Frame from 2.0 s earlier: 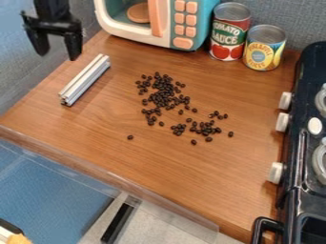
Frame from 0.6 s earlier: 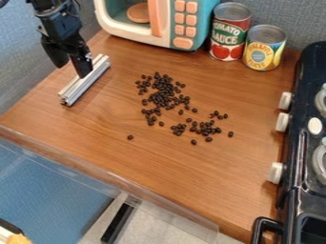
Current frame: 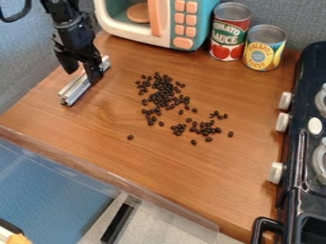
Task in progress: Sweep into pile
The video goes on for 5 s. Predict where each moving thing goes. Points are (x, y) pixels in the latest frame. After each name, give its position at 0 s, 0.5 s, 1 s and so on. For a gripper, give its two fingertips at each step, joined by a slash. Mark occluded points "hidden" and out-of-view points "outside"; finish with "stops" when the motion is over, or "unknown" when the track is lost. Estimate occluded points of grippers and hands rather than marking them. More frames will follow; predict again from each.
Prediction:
silver aluminium bar: (85, 80) (85, 80) (83, 62) (95, 48) (110, 50) (116, 63) (118, 65) (121, 67) (134, 75) (142, 84) (147, 95)
black beans: (174, 105) (174, 105) (174, 105) (174, 105) (174, 105) (174, 105) (174, 105) (174, 106) (175, 107) (176, 110) (178, 114)
black robot gripper: (71, 73)/(94, 84) (76, 75)/(91, 82) (75, 56)/(88, 61) (90, 41)/(100, 47) (110, 44)/(114, 52) (115, 57)/(118, 65) (117, 59)/(121, 67) (121, 61)/(125, 69) (134, 70)/(138, 78) (142, 79)/(146, 88) (147, 90)/(151, 99)

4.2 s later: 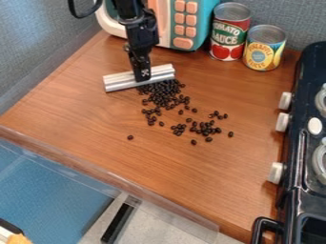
silver aluminium bar: (139, 78) (144, 89) (149, 99) (152, 107) (153, 114) (155, 113) (153, 80) (155, 54) (165, 58) (165, 66) (166, 72)
black beans: (175, 107) (177, 112) (178, 116) (179, 120) (180, 124) (181, 128) (182, 130) stops
black robot gripper: (140, 73)/(143, 81) (144, 83)/(148, 92) (149, 94)/(153, 103) (152, 102)/(156, 111) (154, 108)/(158, 117) (156, 107)/(159, 116) (154, 75)/(157, 83) (155, 49)/(158, 57) (166, 53)/(167, 61) (166, 62)/(166, 70) (167, 67)/(167, 76)

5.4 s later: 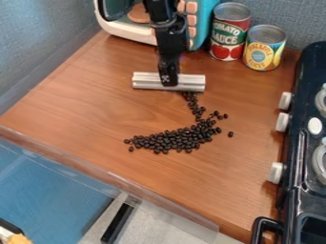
silver aluminium bar: (169, 82) (169, 97) (168, 106) (170, 112) (168, 96) (178, 83) (182, 88) (188, 91) (195, 94) (198, 108) (202, 121)
black beans: (182, 132) (182, 134) (182, 135) (182, 137) (182, 138) (182, 138) (182, 138) (182, 138) (182, 138) (182, 140) (182, 142)
black robot gripper: (170, 77)/(170, 86) (170, 93)/(170, 102) (169, 103)/(169, 113) (170, 108)/(172, 118) (168, 91)/(171, 100) (179, 78)/(181, 87) (183, 84)/(183, 92) (189, 87)/(190, 96) (196, 90)/(196, 99) (199, 103)/(199, 113) (202, 117)/(203, 127)

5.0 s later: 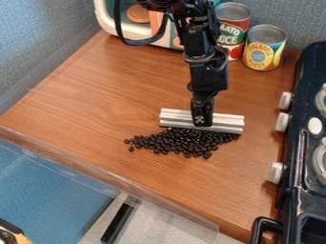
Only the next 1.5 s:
silver aluminium bar: (202, 121) (188, 102) (174, 82) (162, 66)
black robot gripper: (202, 117)/(203, 127) (188, 97)/(189, 106) (175, 77)/(176, 85) (164, 61)/(165, 69)

